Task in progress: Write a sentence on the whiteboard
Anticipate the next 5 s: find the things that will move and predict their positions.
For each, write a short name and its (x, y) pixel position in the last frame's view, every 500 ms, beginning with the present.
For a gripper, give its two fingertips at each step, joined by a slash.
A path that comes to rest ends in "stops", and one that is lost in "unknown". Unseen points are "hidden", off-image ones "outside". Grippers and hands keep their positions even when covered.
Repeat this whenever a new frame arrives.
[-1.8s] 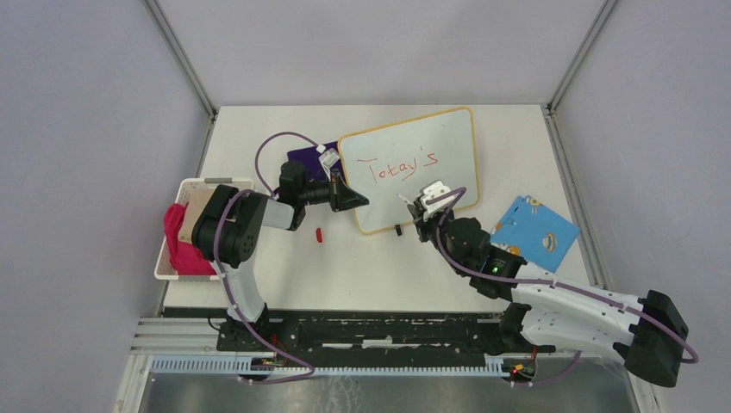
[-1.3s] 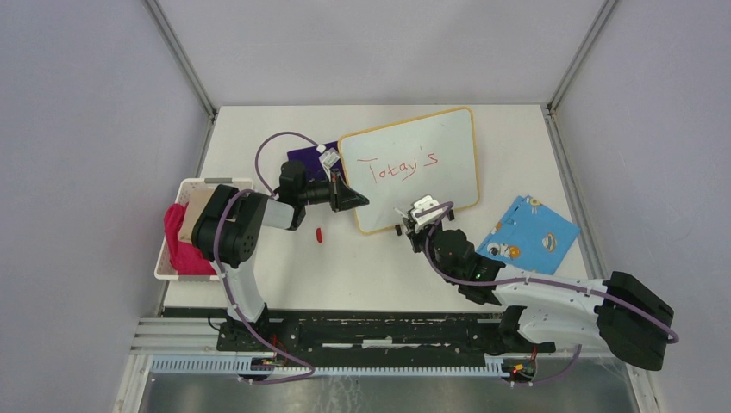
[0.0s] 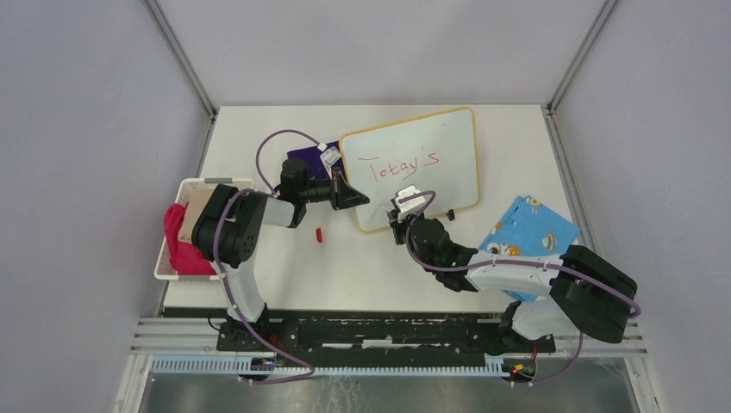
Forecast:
white marker with red tip: (392, 217) (393, 216) (394, 217) (397, 214) (397, 209) (398, 213) (395, 223) (392, 227) (402, 214) stops
robot's right gripper: (390, 211)/(393, 210) (391, 212)/(394, 211) (395, 216)/(398, 215) (397, 210)/(400, 209) (397, 204)/(400, 203) (398, 212)/(401, 211) (397, 221)/(400, 220) (389, 228)/(391, 227) (407, 206)/(409, 205) stops

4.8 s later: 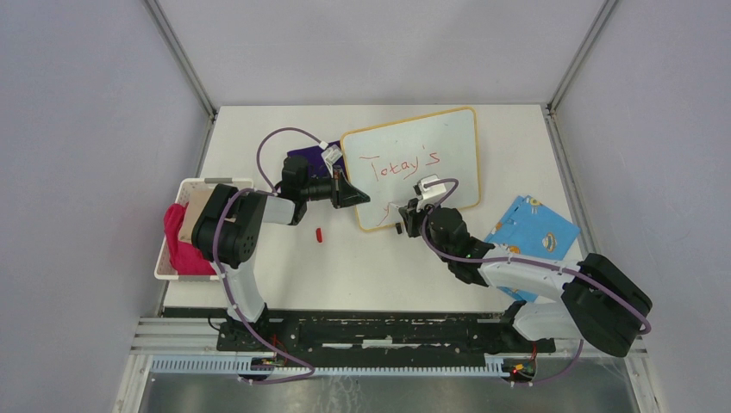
white marker with red tip: (403, 210) (404, 214) (408, 215) (408, 210) (407, 209) (411, 209) (412, 211) (415, 217) (419, 214) (421, 209) (423, 204)
robot's right gripper: (402, 207)/(405, 206) (404, 212)/(407, 211) (408, 213)/(410, 212) (407, 207)/(409, 206) (403, 207)/(406, 206) (410, 205)/(413, 204) (410, 207)/(413, 206) (415, 215)/(418, 214) (419, 212)/(421, 211) (418, 204)/(420, 203) (423, 202)/(425, 201)

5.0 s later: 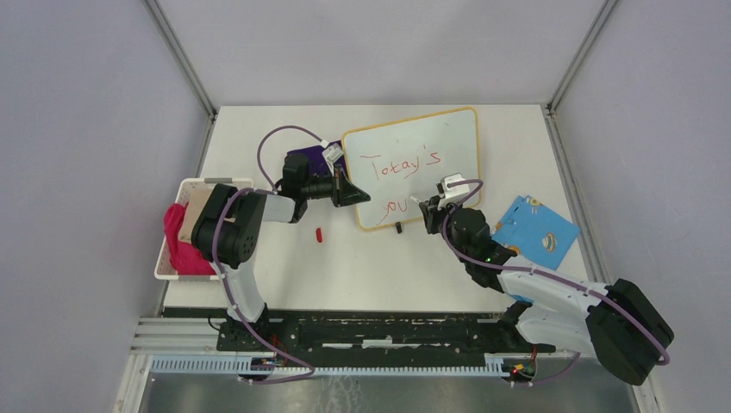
white marker with red tip: (423, 204) (422, 207) (425, 212) (426, 215) (424, 209) (426, 207) (428, 204) (421, 203) (397, 214) stops
robot's right gripper: (422, 202)/(425, 201) (421, 205)/(424, 204) (424, 210)/(427, 210) (425, 213)/(428, 212) (423, 207)/(426, 206) (427, 204)/(429, 203) (432, 200)/(435, 199) (408, 208)/(411, 206) (393, 208)/(395, 207) stops

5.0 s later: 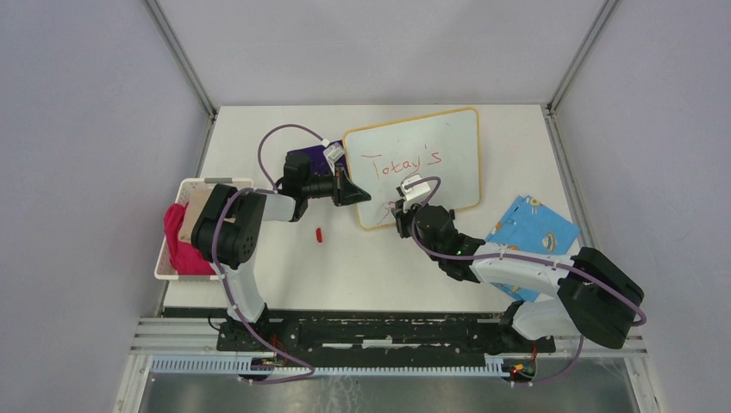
white marker with red tip: (396, 210) (395, 210) (395, 209) (399, 211) (416, 208) (447, 198) (445, 199) stops
robot's right gripper: (394, 208)/(397, 206) (394, 207)/(396, 206) (394, 207)/(397, 206) (397, 211)/(399, 209) (406, 204)/(408, 203) (455, 202)/(458, 202) (442, 200)/(445, 199) stops

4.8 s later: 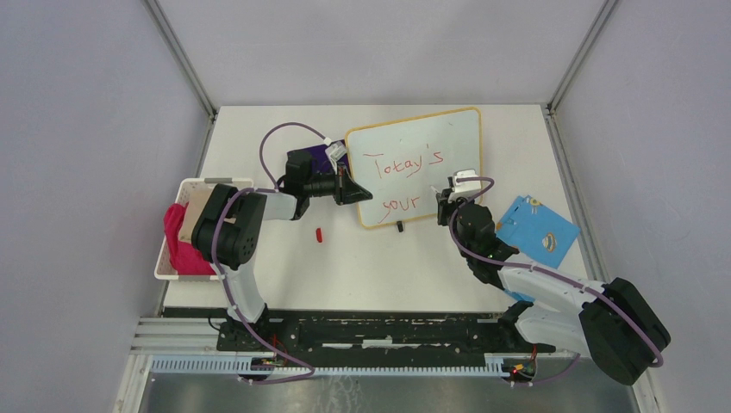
white marker with red tip: (440, 195) (441, 201) (444, 208) (442, 203) (439, 203) (441, 206) (443, 209) (445, 209) (446, 205) stops
robot's right gripper: (440, 193)/(443, 192) (442, 199)/(445, 199) (444, 206)/(446, 206) (442, 201)/(445, 201) (437, 200)/(440, 200) (438, 206)/(440, 206) (442, 208)/(445, 207) (444, 207)/(447, 207) (445, 204)/(448, 204) stops

